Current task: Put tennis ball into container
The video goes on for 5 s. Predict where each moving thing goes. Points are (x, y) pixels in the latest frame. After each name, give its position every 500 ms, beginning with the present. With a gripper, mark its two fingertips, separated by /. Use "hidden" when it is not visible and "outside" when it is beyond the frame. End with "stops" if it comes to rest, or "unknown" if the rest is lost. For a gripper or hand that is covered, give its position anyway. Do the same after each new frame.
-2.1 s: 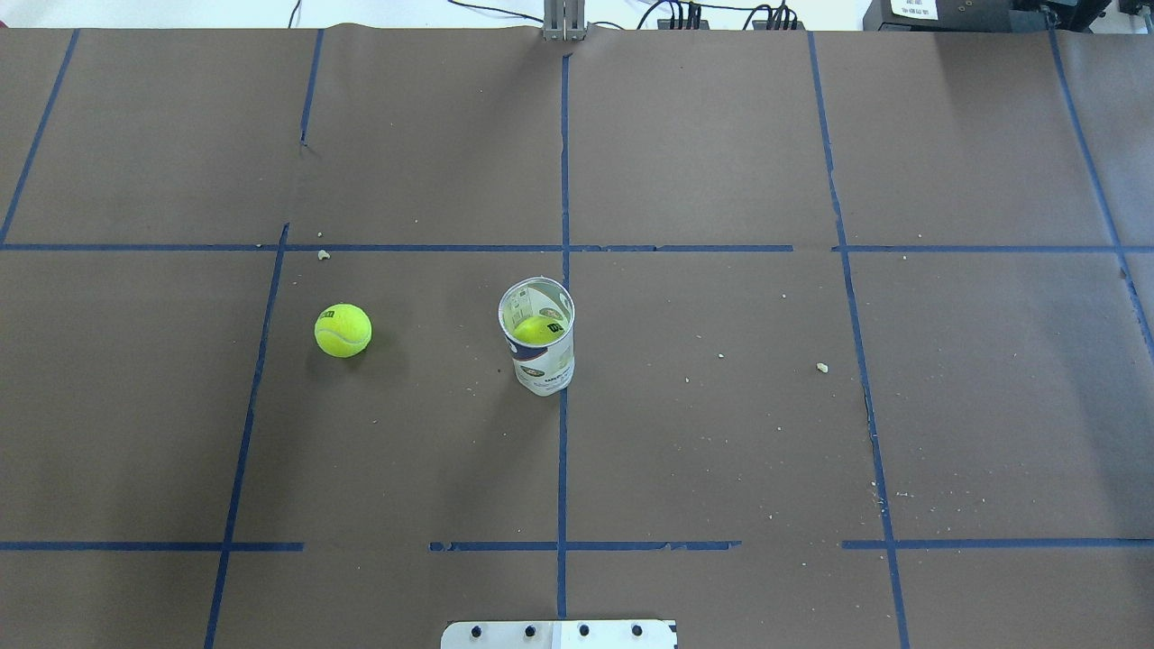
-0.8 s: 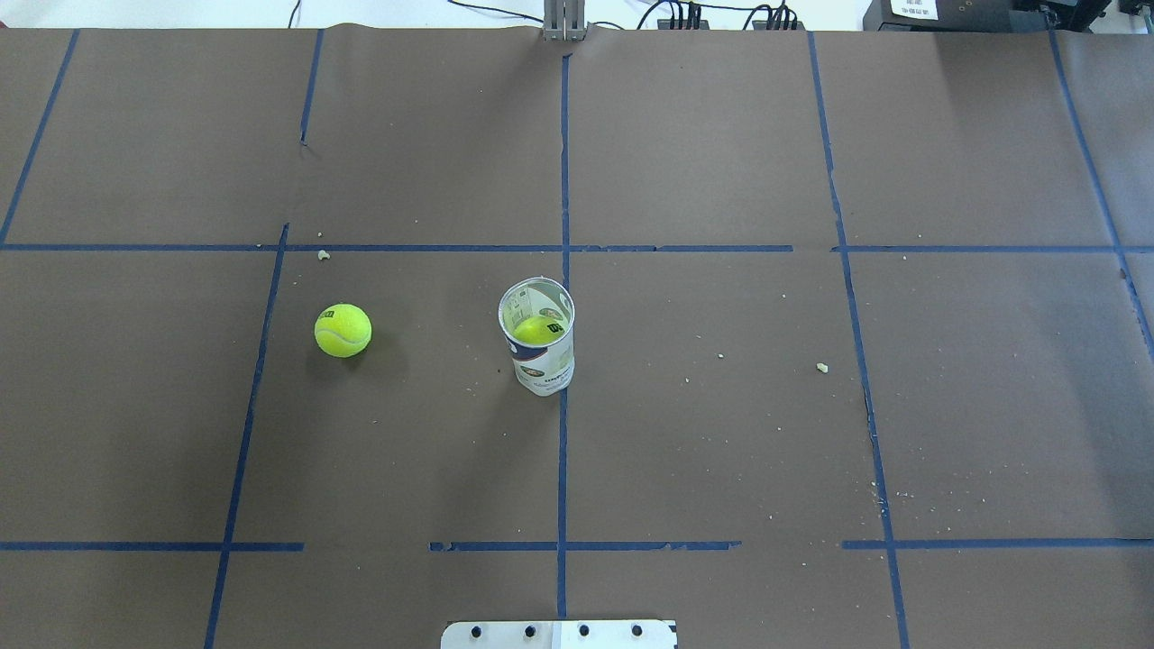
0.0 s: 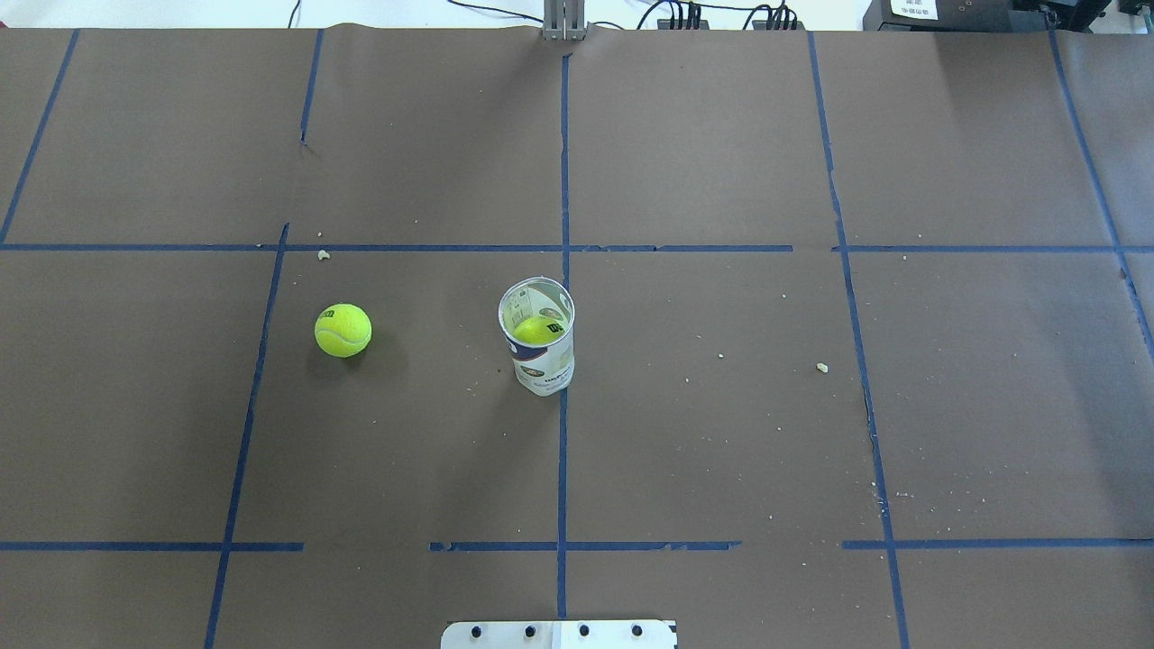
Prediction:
robot's left gripper: outside (36, 161)/(111, 152) (185, 219)/(258, 208) (258, 275)/(328, 264) (292, 309)/(360, 299) (308, 335)/(374, 328) (312, 346)/(378, 340) (306, 334)/(372, 328) (301, 330)/(367, 323) (309, 327)/(375, 320) (312, 328)/(377, 321)

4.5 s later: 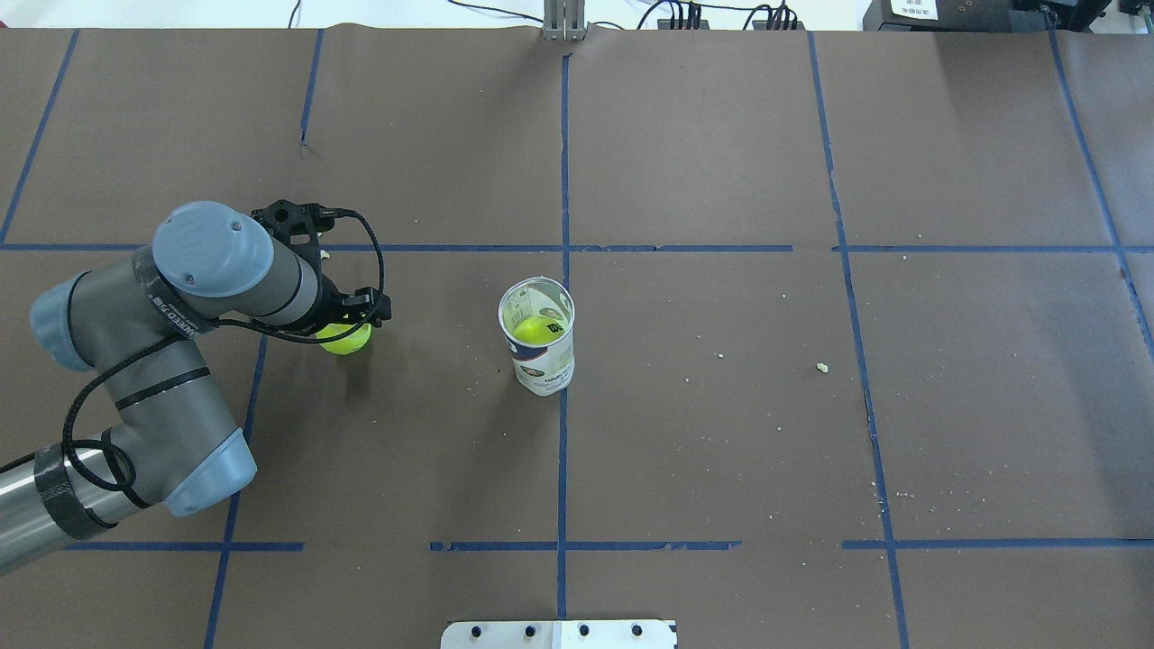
yellow tennis ball: (343, 330) (344, 329) (345, 326) (328, 301) (284, 262) (275, 239) (399, 260) (486, 260) (505, 284) (523, 309) (534, 320)
robot's left gripper: (309, 327)/(375, 320) (312, 328)/(377, 321) (323, 330)/(373, 324) (307, 304)/(355, 298) (255, 261)/(312, 251) (252, 248)/(317, 233) (376, 272)/(438, 253) (465, 270)/(524, 249) (500, 291)/(558, 271) (504, 300)/(563, 280) (491, 301)/(575, 272)

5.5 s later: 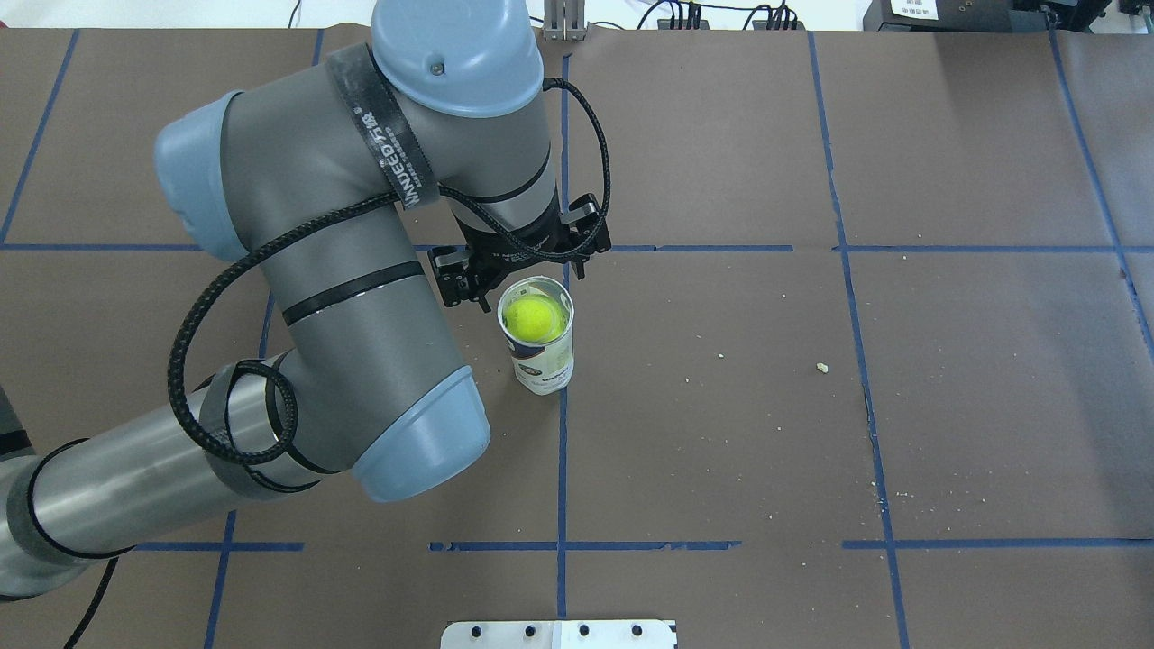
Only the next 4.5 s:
robot's left gripper: (483, 301)/(568, 272) (376, 286)/(465, 268) (155, 196)/(245, 203) outside outside outside outside outside stops

